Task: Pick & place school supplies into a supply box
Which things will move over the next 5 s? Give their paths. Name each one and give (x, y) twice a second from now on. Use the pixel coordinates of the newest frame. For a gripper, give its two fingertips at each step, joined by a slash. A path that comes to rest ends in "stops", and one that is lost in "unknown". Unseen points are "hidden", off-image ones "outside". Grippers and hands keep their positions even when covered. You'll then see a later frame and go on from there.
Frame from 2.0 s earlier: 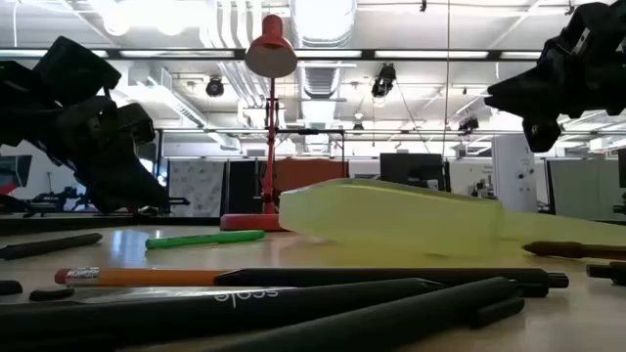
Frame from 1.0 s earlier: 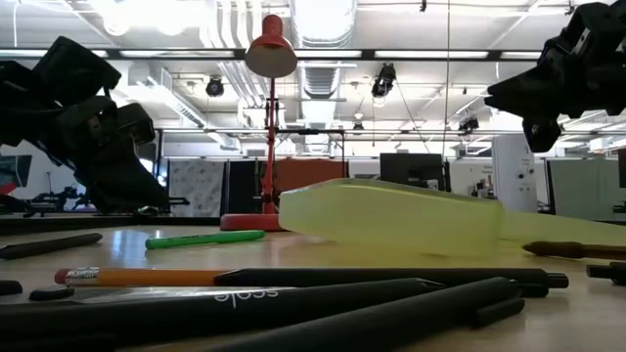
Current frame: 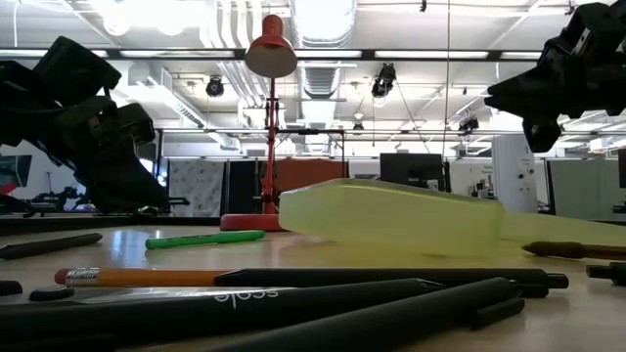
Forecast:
small purple eraser: hidden hidden hidden hidden hidden hidden hidden hidden hidden (399, 122) (395, 177)
robot's left gripper: (164, 205)/(163, 197) (164, 205)/(163, 197) (164, 205)/(163, 197) (164, 205)/(163, 197) (164, 205)/(163, 197) (164, 205)/(163, 197) (164, 204)/(163, 197) (165, 204)/(163, 196) (165, 204)/(163, 197) (162, 206)/(166, 194) (169, 198)/(173, 186)
robot's right gripper: (486, 94)/(484, 102) (482, 93)/(480, 103) (470, 93)/(470, 103) (502, 117)/(510, 125) outside outside outside outside outside (377, 120)/(379, 123) (382, 172)/(390, 180)

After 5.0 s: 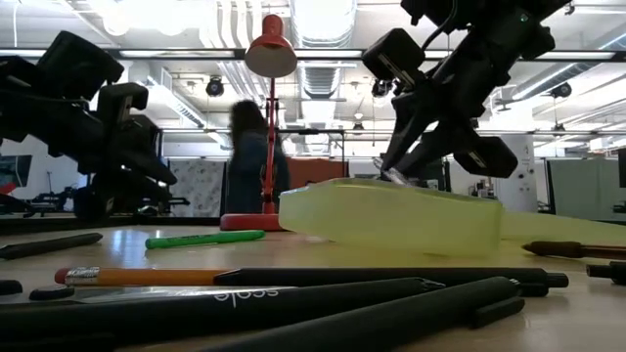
black pen: (49, 245) (49, 245) (49, 245) (49, 245) (49, 245) (49, 245) (49, 245) (49, 244) (55, 242) (209, 143) (328, 115)
robot's left gripper: (169, 198)/(173, 186) (172, 194)/(175, 182) (171, 196)/(175, 185) (180, 176)/(179, 165) (155, 185)/(158, 179) (91, 214)/(105, 211) (49, 231)/(75, 227) (43, 265)/(67, 265) (68, 254)/(70, 254) (245, 111)/(245, 110) (346, 101)/(345, 101)
robot's right gripper: (382, 172)/(390, 180) (446, 151)/(466, 165) (603, 154)/outside outside outside outside outside outside (613, 202)/(620, 197) (553, 140)/(558, 142) (561, 126)/(568, 131)

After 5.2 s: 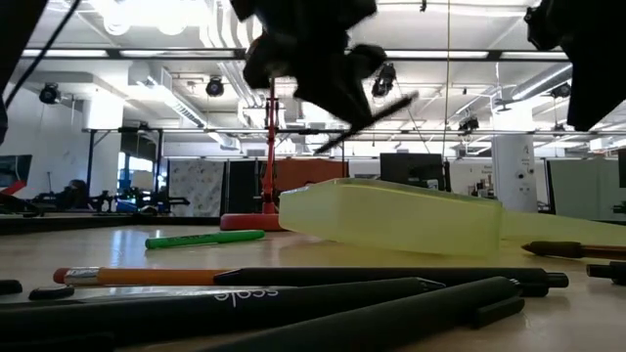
red and black scissors: (68, 296) (68, 296) (68, 296) (68, 296) (68, 296) (68, 296) (100, 284) (112, 274) (119, 273) (141, 267) (164, 245)
orange pencil: (230, 277) (230, 277) (230, 277) (230, 277) (230, 277) (230, 277) (254, 268) (283, 257) (290, 254) stops
black pen: (391, 280) (391, 280) (391, 280) (391, 280) (391, 280) (391, 280) (391, 274) (390, 268) stops
robot's left gripper: (365, 129)/(362, 129) (367, 146)/(353, 148) (332, 116)/(328, 114) (102, 77)/(46, 54) outside outside outside outside outside outside (21, 57)/(15, 53)
robot's right gripper: (575, 127)/(582, 131) (602, 135)/(607, 139) outside (624, 160)/(624, 162) (617, 161)/(617, 163) (620, 171)/(622, 172) outside outside stops

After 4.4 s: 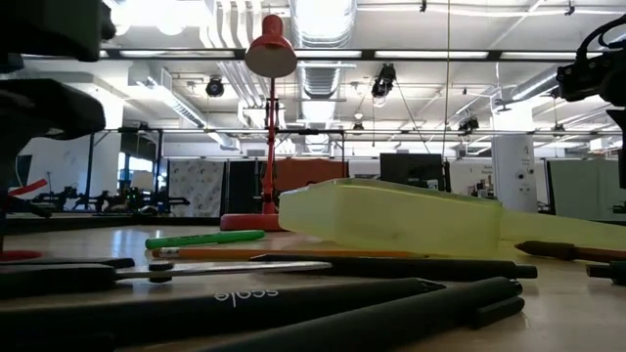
red and black scissors: (137, 271) (159, 249) (182, 228) (191, 219) (191, 219) (191, 219) (198, 218) (198, 218) (256, 150) (319, 104) (395, 146)
green highlighter: (205, 239) (212, 237) (218, 236) (222, 236) stops
robot's left gripper: outside outside (203, 95)/(202, 95) (216, 99)/(216, 99) (228, 118)/(213, 110) (241, 183)/(225, 180) (240, 214)/(228, 219) (228, 227)/(222, 229) (235, 174)/(230, 174) (350, 98)/(346, 99) (404, 158)/(400, 159)
robot's right gripper: outside outside outside (624, 194)/outside (624, 196)/outside stops

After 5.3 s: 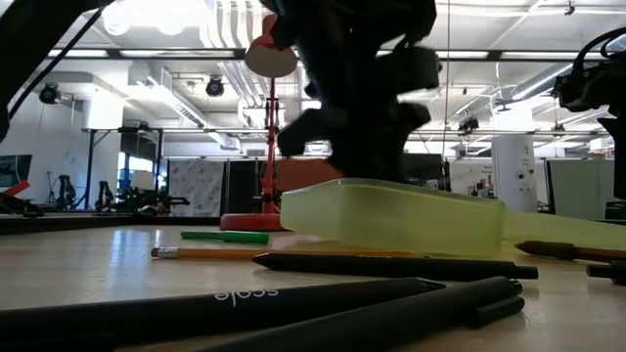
translucent yellow-green supply box: (418, 219) (408, 220) (401, 221) stops
robot's left gripper: (400, 207)/(395, 209) (381, 220)/(375, 223) (355, 177)/(342, 180) (251, 175)/(235, 175) (233, 223)/(219, 228) (222, 236)/(206, 240) (227, 236)/(211, 240) stops
robot's right gripper: outside outside outside (623, 205)/outside (615, 203)/outside outside outside outside outside (504, 126)/(506, 127) (384, 161)/(387, 165)

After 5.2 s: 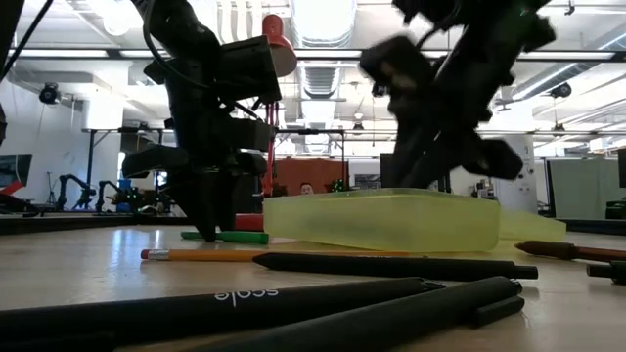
green highlighter: (225, 237) (225, 237) (232, 196) (288, 157) (362, 159) hidden hidden hidden hidden hidden hidden
brown pen: (584, 253) (584, 253) (584, 253) (584, 253) (584, 253) (584, 253) (584, 253) (584, 253) (584, 253) (579, 253) (561, 251)
robot's left gripper: (226, 237)/(212, 241) (223, 239)/(214, 241) (220, 218)/(219, 218) (283, 135)/(282, 135) (369, 154)/(364, 154) (318, 151)/(303, 149) (250, 124)/(236, 119) (211, 122)/(198, 115) (205, 129)/(192, 122) stops
robot's right gripper: (387, 187)/(400, 197) (367, 140)/(388, 163) (382, 44)/(395, 71) (447, 47)/(459, 68) (474, 51)/(485, 73) (504, 69)/(517, 91) (546, 23)/(559, 59) (609, 143)/outside outside outside (588, 262)/(590, 263)

